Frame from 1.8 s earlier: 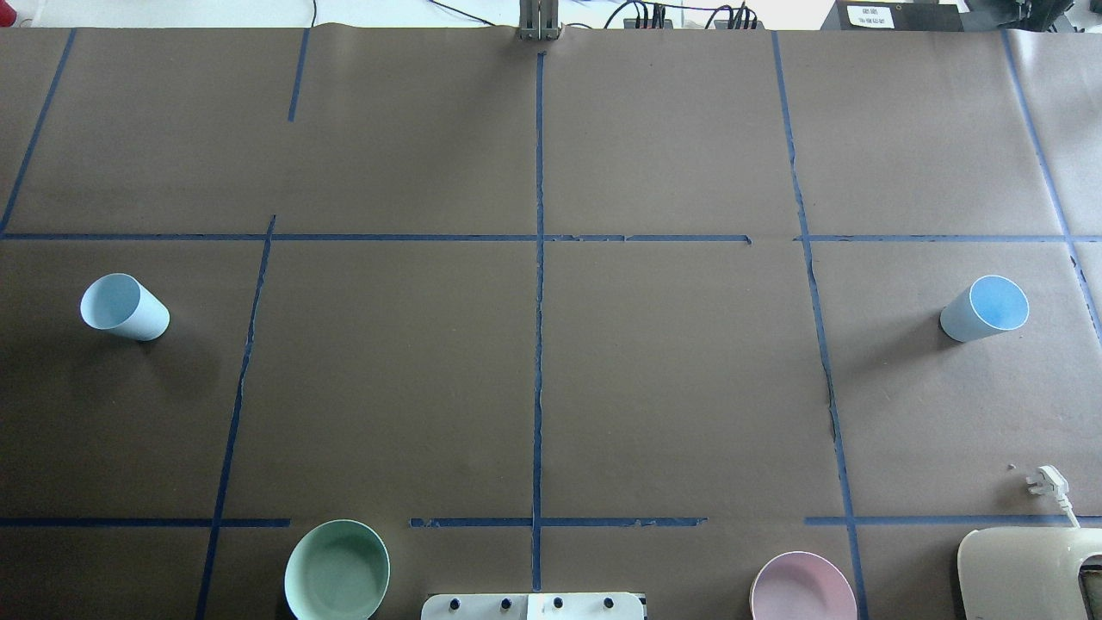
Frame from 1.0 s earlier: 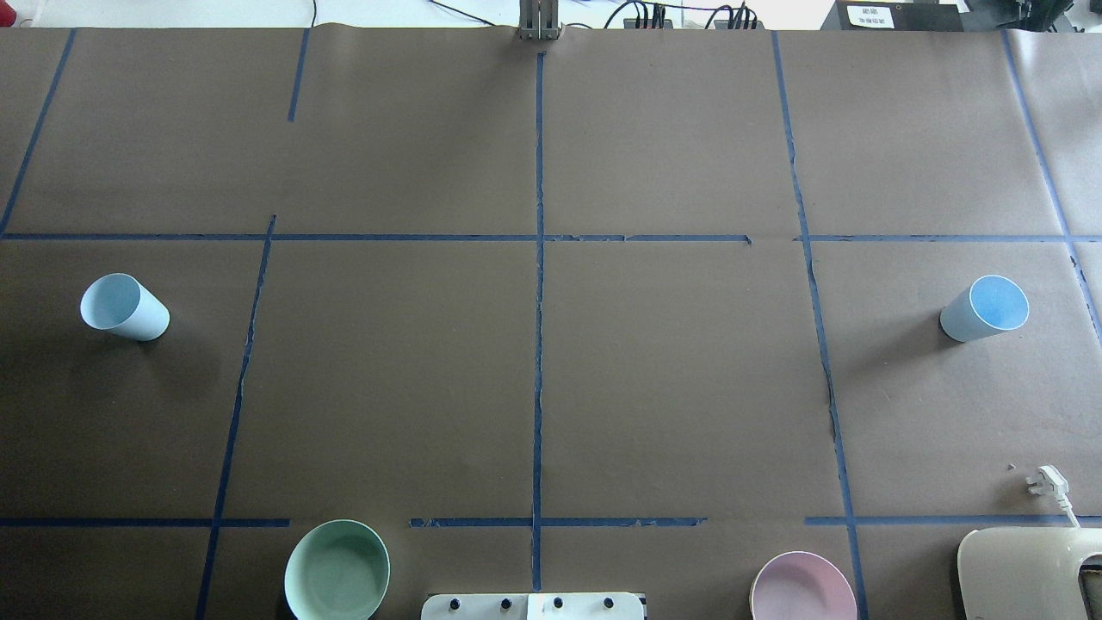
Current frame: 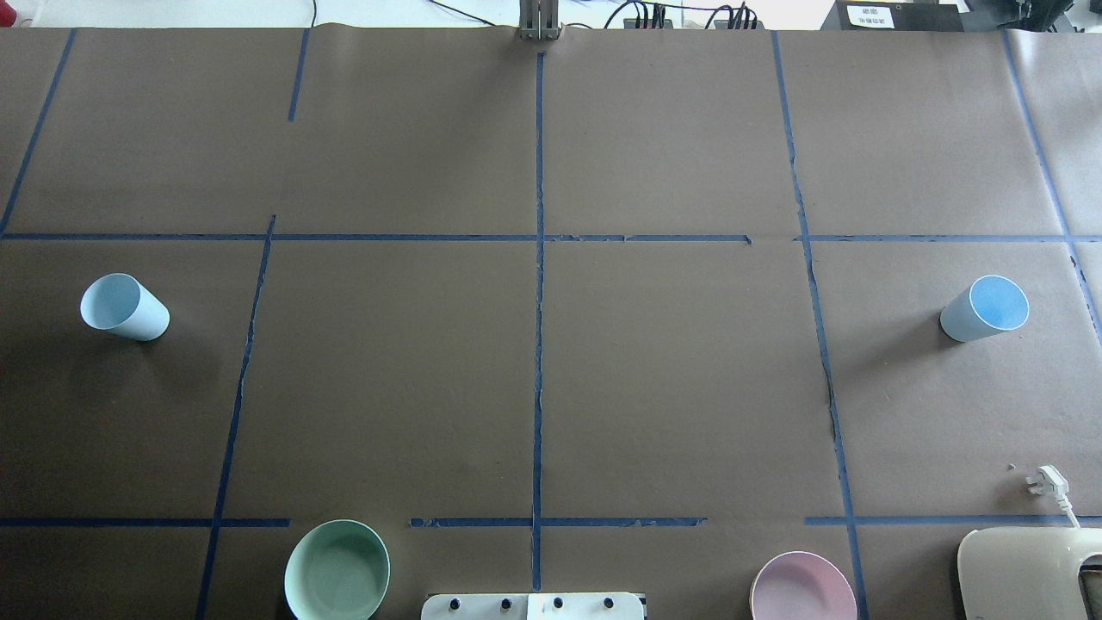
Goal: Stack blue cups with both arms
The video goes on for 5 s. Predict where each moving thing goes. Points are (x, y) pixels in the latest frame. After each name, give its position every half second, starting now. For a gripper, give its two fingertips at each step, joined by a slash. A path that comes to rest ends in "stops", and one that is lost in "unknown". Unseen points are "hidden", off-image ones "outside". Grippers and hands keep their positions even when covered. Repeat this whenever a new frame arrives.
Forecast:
pale blue cup: (124, 307) (124, 307) (124, 307) (124, 307) (124, 307) (126, 312) (145, 301) (239, 242) (358, 251) (481, 298) (533, 317)
robot's left gripper: outside outside outside outside/(63, 275) (55, 322)/(119, 311) (81, 328)/(122, 321) (117, 324)/(119, 323) (208, 252)/(211, 251) (392, 294)/(394, 293) (499, 328)/(501, 327) (520, 335)/(523, 334)
robot's right gripper: outside outside outside outside outside outside outside outside outside (1091, 234)/outside (1027, 227)/(1092, 233)

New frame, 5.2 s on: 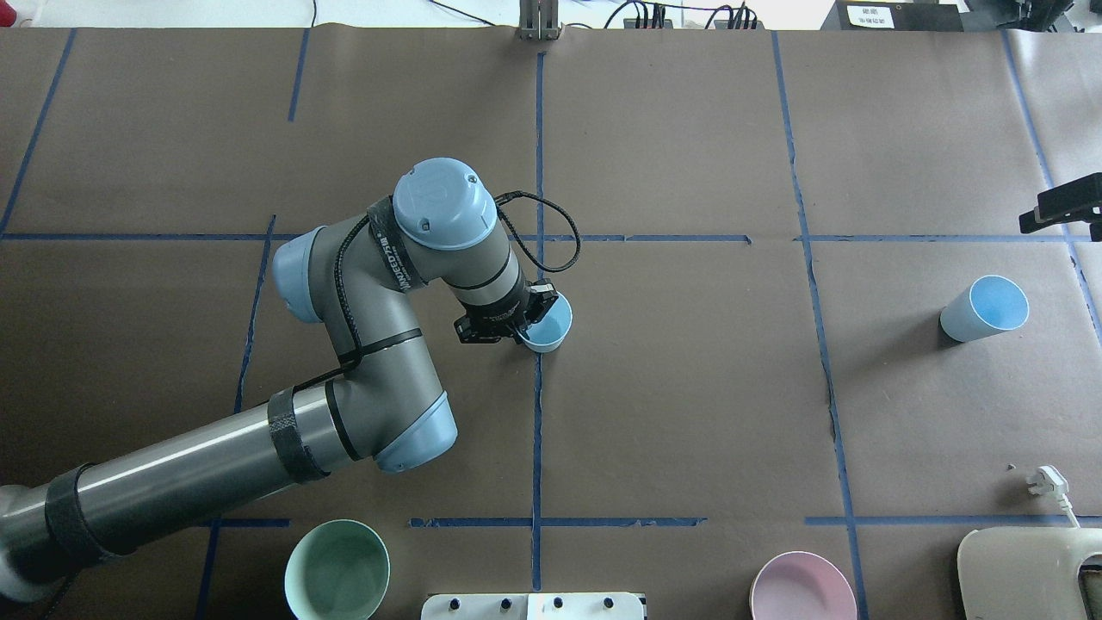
blue cup: (985, 308) (985, 308) (985, 308) (985, 308) (985, 308) (975, 302) (957, 289) (902, 258) (754, 218) (617, 247) (564, 288)
robot's left gripper: (519, 336)/(522, 335) (490, 343)/(530, 324) (439, 314)/(506, 280) (413, 302)/(481, 266) (405, 302)/(472, 266) (401, 297)/(468, 260) (390, 290)/(457, 253) (276, 278)/(352, 257) (133, 255)/(213, 256) (47, 238)/(129, 249) (38, 235)/(120, 246)
robot's right gripper: (1023, 227)/(1089, 234) (1023, 230)/(1089, 237) (1018, 267)/(1085, 271) (1024, 310)/(1090, 312) (1008, 320)/(1072, 322) (992, 319)/(1040, 320) (992, 309)/(995, 309) (907, 255)/(909, 255) (747, 212)/(749, 212) (629, 262)/(631, 262) (579, 300)/(581, 300)

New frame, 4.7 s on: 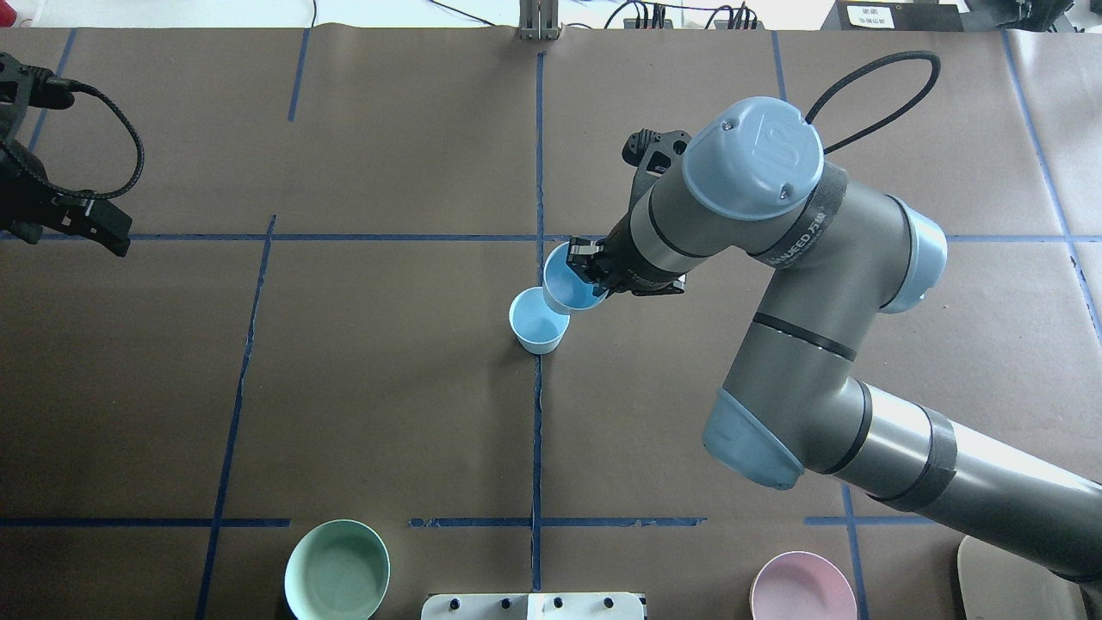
blue cup: (575, 279) (554, 296) (539, 308) stops
robot's left gripper: (41, 236)/(122, 247) (34, 235)/(116, 246) (32, 235)/(114, 246) (32, 235)/(114, 246) (11, 227)/(94, 238) outside outside outside outside stops
robot's right gripper: (598, 289)/(601, 289) (566, 308)/(569, 309) (565, 313)/(568, 313) (553, 304)/(584, 310) (572, 264)/(644, 280) (719, 238)/(795, 245) (918, 216)/(991, 204) (1072, 210)/outside outside outside outside

